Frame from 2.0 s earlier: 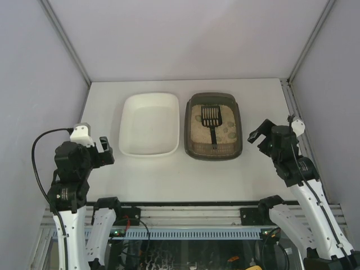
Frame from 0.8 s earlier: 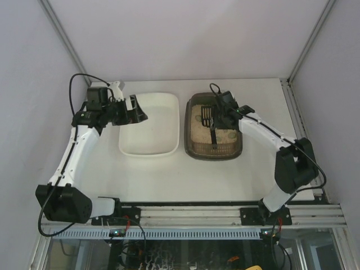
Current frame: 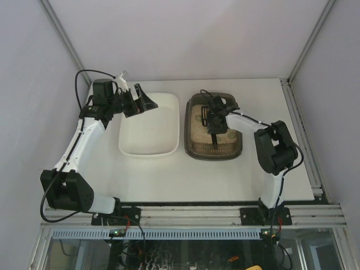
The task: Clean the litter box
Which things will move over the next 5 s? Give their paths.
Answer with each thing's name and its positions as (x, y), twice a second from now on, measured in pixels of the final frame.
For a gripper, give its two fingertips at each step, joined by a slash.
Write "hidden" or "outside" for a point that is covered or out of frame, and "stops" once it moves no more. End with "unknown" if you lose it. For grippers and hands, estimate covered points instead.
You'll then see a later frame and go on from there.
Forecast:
black slotted litter scoop: (212, 121) (214, 119) (211, 110) (207, 114) (204, 118) (203, 121) (204, 119) (197, 108) (196, 111) (199, 115) (207, 117)
robot's left gripper: (144, 110)/(157, 105) (144, 110)/(157, 106) (161, 96)/(173, 93) (187, 107)/(198, 106) (194, 103)/(201, 102) (201, 106)/(201, 106) (202, 101)/(202, 101) (190, 92)/(190, 92) (189, 94)/(189, 94) (191, 98)/(191, 98) (185, 95)/(193, 92)
robot's right gripper: (212, 133)/(217, 133) (215, 129)/(218, 129) (211, 121)/(214, 121) (207, 129)/(210, 128) (202, 131)/(205, 130) (205, 135)/(211, 134) (204, 134)/(207, 134) (199, 135)/(202, 136) (199, 132)/(202, 134) (200, 131)/(200, 131) (211, 131)/(211, 131)

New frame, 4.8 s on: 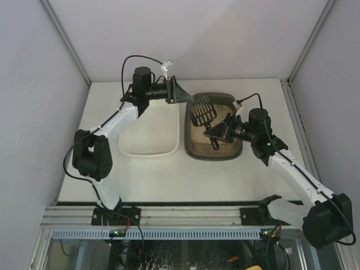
black slotted litter scoop: (204, 116) (213, 120) (213, 119) (208, 116) (203, 117) (205, 120) (213, 125) (214, 120) (215, 119) (219, 118) (220, 117)
grey-green litter clump: (199, 118) (199, 118) (199, 118) (199, 118) (198, 119) (199, 121) (205, 122) (206, 114) (208, 116) (212, 117) (213, 116)
robot's left gripper: (191, 99)/(194, 99) (161, 96)/(176, 87) (176, 122)/(188, 108) (180, 118)/(193, 106) (181, 120)/(193, 107) (178, 116)/(190, 104) (140, 102)/(156, 93) (109, 128)/(130, 129) (108, 142)/(128, 147) (112, 144)/(132, 150) (112, 145)/(132, 151)
robot's right gripper: (205, 133)/(206, 133) (216, 135)/(217, 136) (212, 131)/(213, 131) (207, 129)/(208, 129) (201, 130)/(202, 130) (204, 132)/(205, 133) (212, 138)/(213, 138) (210, 133)/(210, 133) (212, 131)/(212, 131) (215, 132)/(216, 133) (217, 128)/(217, 129)

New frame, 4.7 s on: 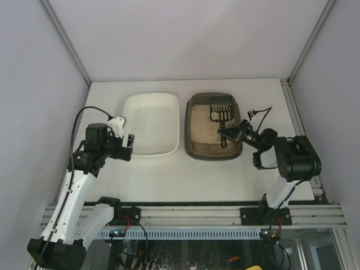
black slotted litter scoop: (222, 118) (219, 117) (217, 117) (214, 114) (197, 102) (175, 122) (169, 128) (181, 120) (201, 118) (219, 124) (219, 124)
grey-green litter clump: (214, 116) (213, 116) (211, 117) (206, 115) (190, 105) (172, 125) (163, 140) (159, 146) (155, 152) stops
robot's left gripper: (112, 145)/(132, 150) (112, 145)/(132, 151) (112, 147)/(131, 152) (113, 153)/(131, 158) (109, 139)/(127, 145) (105, 148)/(124, 151) (102, 148)/(122, 150) (107, 147)/(125, 150) (154, 120)/(168, 122) (180, 117)/(195, 110) (181, 122)/(196, 113)
robot's right gripper: (219, 129)/(219, 130) (215, 127)/(215, 128) (216, 128)/(216, 128) (214, 129)/(214, 130) (194, 114)/(194, 114) (176, 141)/(177, 141) (178, 140)/(179, 139) (181, 137)/(182, 137) (216, 128)/(218, 128) (220, 138)/(222, 138) (221, 138)/(222, 138)

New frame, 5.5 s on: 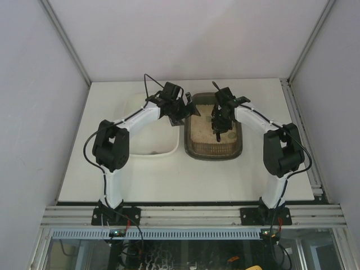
black slotted litter scoop: (217, 119) (214, 116) (216, 117) (219, 117) (222, 118) (222, 117) (217, 119) (221, 119) (220, 119) (214, 120) (208, 120)
grey-green litter clump: (209, 119) (206, 116) (209, 115) (211, 113) (214, 111) (213, 110) (219, 112) (226, 113) (223, 114) (216, 117) (203, 125)
robot's left gripper: (185, 123)/(200, 115) (186, 122)/(201, 114) (186, 121)/(201, 113) (153, 111)/(170, 108) (115, 135)/(135, 143) (118, 144)/(136, 153) (118, 145)/(136, 154) (119, 145)/(137, 155) (119, 145)/(137, 155) (122, 146)/(139, 155) (122, 149)/(139, 157)
robot's right gripper: (216, 133)/(217, 133) (211, 130)/(212, 130) (213, 133)/(214, 134) (217, 139)/(217, 140) (218, 131)/(218, 131) (218, 130)/(218, 130) (214, 130)/(214, 131) (217, 131)/(217, 131) (219, 132)/(219, 133) (214, 132)/(214, 133) (209, 138)/(210, 138)

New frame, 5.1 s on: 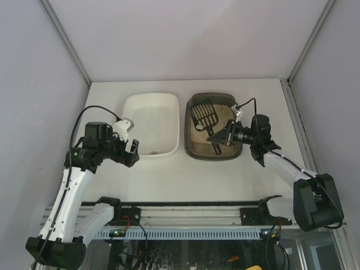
black slotted litter scoop: (206, 120) (191, 121) (174, 122) (171, 122) (195, 125) (218, 127) (221, 120) (221, 120) (224, 121) (224, 119) (224, 116)
grey-green litter clump: (200, 127) hidden hidden hidden hidden (172, 145) stops
robot's left gripper: (122, 149)/(138, 157) (110, 138)/(124, 134) (100, 141)/(117, 135) (101, 143)/(117, 136) (131, 120)/(146, 115) (150, 116)/(165, 109) (161, 109)/(174, 99) (174, 95)/(188, 86) (183, 95)/(196, 91) (187, 96)/(201, 93) (188, 97)/(201, 93)
robot's right gripper: (207, 139)/(207, 139) (178, 130)/(179, 130) (173, 140)/(174, 139) (176, 132)/(177, 132) (216, 136)/(218, 136) (224, 140)/(225, 140) (221, 136)/(222, 136) (211, 132)/(212, 133) (210, 129)/(211, 130) (211, 123)/(212, 125) (213, 121)/(213, 122)

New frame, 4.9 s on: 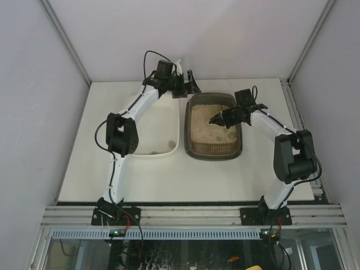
black slotted litter scoop: (224, 116) (223, 114) (221, 111) (219, 108) (217, 107) (217, 108) (216, 113) (215, 118) (217, 118) (219, 117) (219, 121)
grey-green litter clump: hidden hidden hidden (215, 102) (212, 100) (211, 102) (209, 107) (208, 112) (210, 116) (212, 117) (213, 122)
robot's left gripper: (188, 96)/(201, 93) (189, 100)/(202, 96) (191, 101)/(203, 97) (189, 105)/(202, 101) (188, 108)/(201, 104) (188, 111)/(200, 107) (183, 115)/(196, 112) (154, 109)/(168, 111) (120, 136)/(136, 139) (117, 142)/(134, 145) (118, 142)/(135, 145)
robot's right gripper: (213, 121)/(213, 122) (211, 116)/(211, 117) (211, 113)/(211, 114) (207, 113)/(208, 114) (207, 112)/(207, 113) (208, 116)/(208, 116) (208, 125)/(208, 125) (209, 132)/(210, 132) (213, 134)/(214, 134) (217, 129)/(217, 130) (214, 134)/(214, 134)

